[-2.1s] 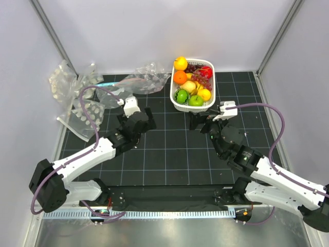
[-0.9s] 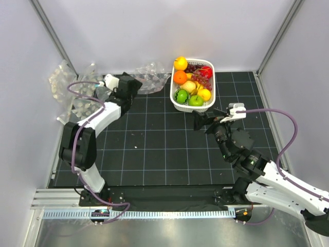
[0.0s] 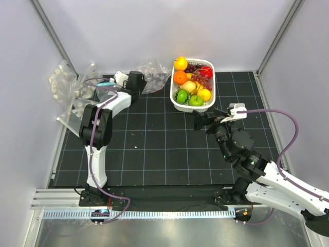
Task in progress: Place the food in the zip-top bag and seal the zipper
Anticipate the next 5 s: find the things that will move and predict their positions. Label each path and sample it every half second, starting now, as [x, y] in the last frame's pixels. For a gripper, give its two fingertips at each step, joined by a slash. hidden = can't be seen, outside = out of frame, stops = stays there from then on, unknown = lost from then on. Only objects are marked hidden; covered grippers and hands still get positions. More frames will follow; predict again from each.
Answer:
dotted clear zip-top bag with pink zipper: [149, 78] [155, 85] [166, 94] [169, 108] [165, 120] [168, 123] [169, 122] [169, 122] [170, 121] [174, 119] [176, 119]
robot's left gripper: [138, 90]/[143, 82] [142, 85]/[143, 83] [159, 99]/[162, 96] [146, 125]/[163, 121] [124, 124]/[141, 117] [117, 132]/[129, 121] [112, 133]/[122, 121] [111, 133]/[119, 122] [109, 133]/[117, 122] [114, 131]/[125, 121] [137, 126]/[149, 122]
robot's right gripper: [194, 110]/[214, 109] [196, 110]/[216, 108] [187, 115]/[206, 111] [179, 120]/[197, 112] [163, 125]/[178, 116] [153, 136]/[163, 126] [152, 137]/[161, 128] [150, 140]/[159, 131] [151, 139]/[157, 133] [158, 134]/[158, 134] [164, 124]/[165, 124]

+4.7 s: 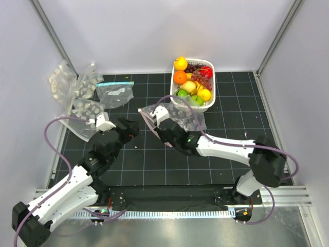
dotted clear zip-top bag with pink zipper: [175, 119] [176, 118] [175, 119] [173, 120] [163, 121] [169, 125] [170, 124] [177, 120] [173, 121] [170, 123] [170, 126]
robot's left gripper: [125, 129]/[138, 121] [143, 126]/[155, 123] [145, 128]/[155, 125] [144, 124]/[154, 121] [147, 120]/[147, 120] [154, 126]/[154, 126] [145, 122]/[146, 122] [143, 121]/[145, 121] [152, 125]/[152, 125] [150, 126]/[150, 126] [148, 127]/[148, 127]
robot's right gripper: [160, 129]/[160, 129] [164, 124]/[164, 124] [163, 125]/[163, 125] [161, 126]/[161, 126] [157, 128]/[159, 127] [156, 130]/[160, 128] [168, 122]/[169, 122] [185, 114]/[186, 114] [173, 121]/[178, 119] [174, 118]/[190, 113] [195, 107]/[207, 110]

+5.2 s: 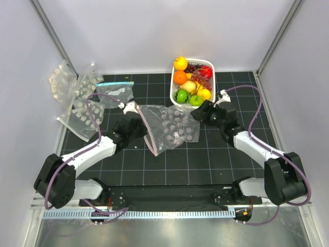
dotted clear zip-top bag with pink zipper: [169, 127] [166, 127] [167, 128] [172, 125] [156, 124] [132, 119] [134, 119] [144, 120] [139, 120] stops
robot's left gripper: [146, 128]/[146, 128] [145, 128]/[145, 128] [144, 127]/[144, 127] [143, 126]/[143, 126] [130, 119]/[130, 119] [113, 120]/[113, 120] [135, 118]/[135, 118] [160, 124]/[160, 124] [160, 125]/[160, 125] stops
robot's right gripper: [191, 113]/[201, 116] [188, 113]/[194, 116] [192, 117]/[192, 117] [208, 112]/[211, 115] [205, 108]/[214, 114] [201, 110]/[210, 116] [199, 110]/[209, 115] [198, 110]/[208, 114] [194, 99]/[206, 102] [192, 99]/[206, 100] [194, 99]/[202, 100]

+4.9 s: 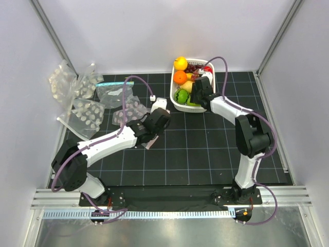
dotted clear zip-top bag with pink zipper: [139, 120] [138, 119] [138, 119] [138, 120] [141, 121] [147, 121] [158, 118] [160, 118] [159, 122] stops
green apple: [195, 101] [197, 101] [195, 101] [195, 101] [184, 103] [180, 118] [173, 122] [167, 127] [169, 124] [166, 127] [159, 128]
robot's left gripper: [158, 126]/[158, 126] [155, 126]/[155, 126] [156, 126]/[156, 126] [156, 127]/[156, 127] [158, 128]/[158, 128] [160, 123]/[160, 123] [168, 113]/[168, 113] [166, 116]/[166, 116] [160, 117]/[160, 117] stops
robot's right gripper: [193, 99]/[202, 99] [194, 92]/[203, 93] [190, 100]/[204, 102] [191, 100]/[205, 102] [181, 99]/[195, 100] [178, 119]/[191, 117] [171, 123]/[183, 119] [164, 130]/[175, 124] [167, 126]/[180, 120] [163, 130]/[176, 123] [163, 129]/[176, 122]

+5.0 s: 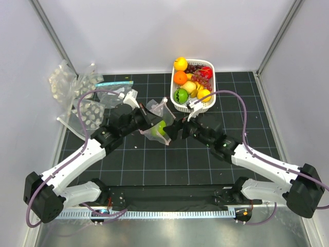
dotted clear zip-top bag with pink zipper: [158, 122] [157, 121] [156, 120] [156, 120] [157, 119] [164, 118] [167, 118] [156, 118] [152, 118] [147, 122] [142, 126]
green apple: [158, 128] [155, 127] [155, 126] [154, 126] [155, 126] [165, 126] [170, 126] [150, 126] [149, 125] hidden hidden
robot's left gripper: [161, 118]/[161, 118] [155, 115]/[155, 115] [154, 115]/[154, 115] [153, 115]/[153, 115] [152, 115]/[152, 115] [157, 116]/[157, 116] [146, 113]/[146, 113] [144, 114]/[144, 114] [133, 112]/[133, 112] [111, 110]/[111, 110] [146, 110]/[146, 110]
robot's right gripper: [164, 128]/[177, 121] [171, 123]/[186, 117] [174, 121]/[190, 117] [173, 122]/[189, 118] [172, 126]/[180, 123] [188, 117]/[188, 117] [187, 115]/[187, 115] [180, 117]/[189, 115] [180, 116]/[196, 113] [182, 115]/[199, 113] [183, 115]/[201, 113]

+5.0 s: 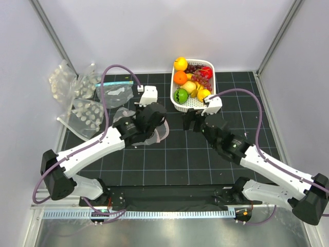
dotted clear zip-top bag with pink zipper: [141, 127] [141, 126] [141, 127] [142, 127] [142, 127] [141, 128] [143, 129] [146, 130] [149, 131] [150, 131] [152, 131]
small green striped watermelon: [180, 96] [180, 96] [180, 96] [181, 96] [181, 98] [178, 110] [173, 124] [166, 129] [164, 129] [164, 130] [162, 134]
robot's left gripper: [145, 111]/[145, 111] [143, 112]/[143, 112] [144, 114]/[144, 114] [146, 115]/[146, 115] [146, 115]/[146, 115] [150, 117]/[150, 117] [151, 117]/[151, 117] [155, 119]/[155, 119] [156, 119]/[156, 119] stops
robot's right gripper: [184, 115]/[201, 114] [189, 109]/[206, 110] [180, 96]/[196, 97] [175, 93]/[190, 95] [177, 92]/[191, 94] [173, 97]/[189, 97] [166, 122]/[180, 118] [157, 130]/[169, 122] [155, 129]/[169, 122] [155, 129]/[169, 122] [153, 132]/[168, 125]

